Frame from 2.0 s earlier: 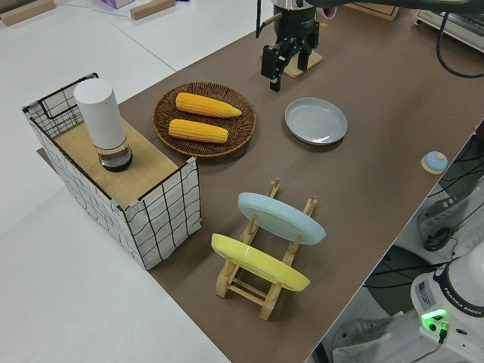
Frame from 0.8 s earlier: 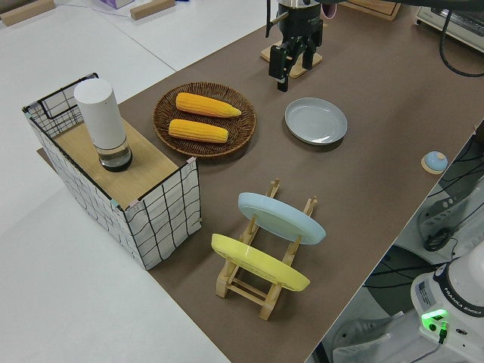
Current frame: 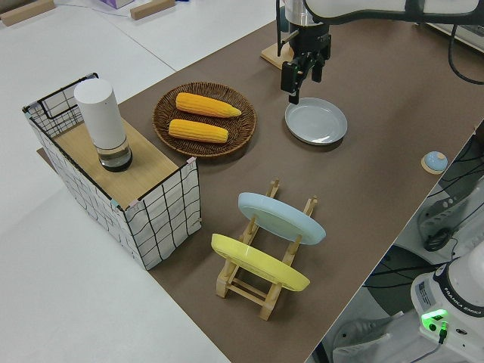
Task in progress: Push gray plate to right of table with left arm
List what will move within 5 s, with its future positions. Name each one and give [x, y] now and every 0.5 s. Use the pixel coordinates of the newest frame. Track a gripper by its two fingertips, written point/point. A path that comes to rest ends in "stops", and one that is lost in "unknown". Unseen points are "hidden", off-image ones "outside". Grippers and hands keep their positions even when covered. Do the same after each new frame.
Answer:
gray plate: [316, 121] [316, 121] [316, 121] [316, 121] [316, 121] [317, 120] [317, 120] [320, 118] [323, 116] [333, 111] [345, 105]
black robot gripper: [293, 103]/[317, 81] [303, 127]/[319, 102] [308, 137]/[321, 112] [311, 144]/[322, 119] [312, 146]/[321, 125] [313, 145]/[319, 131] [313, 145]/[317, 137] [315, 142]/[319, 137] [318, 140]/[322, 134] [330, 134]/[334, 128] [343, 127]/[347, 122]

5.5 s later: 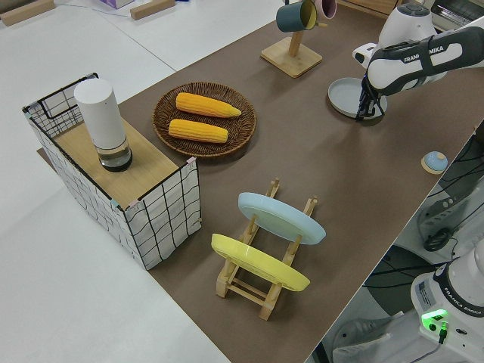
gray plate: [358, 98] [370, 88] [377, 82] [383, 78] [388, 74] [391, 73] [395, 71] stops
black robot gripper: [358, 120]/[361, 115] [372, 109]/[375, 104] [381, 102]/[384, 97] [387, 98]/[390, 93] [393, 94]/[396, 89] [398, 93]/[399, 85] [404, 93]/[401, 82] [408, 92]/[403, 77] [401, 86]/[396, 71] [394, 80]/[390, 65] [385, 72]/[382, 56]

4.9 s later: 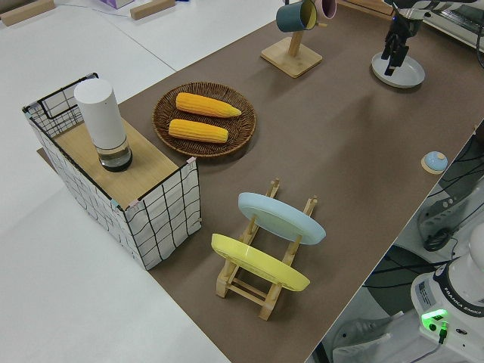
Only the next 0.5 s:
black robot gripper: [388, 75]/[384, 59] [362, 53]/[367, 38]

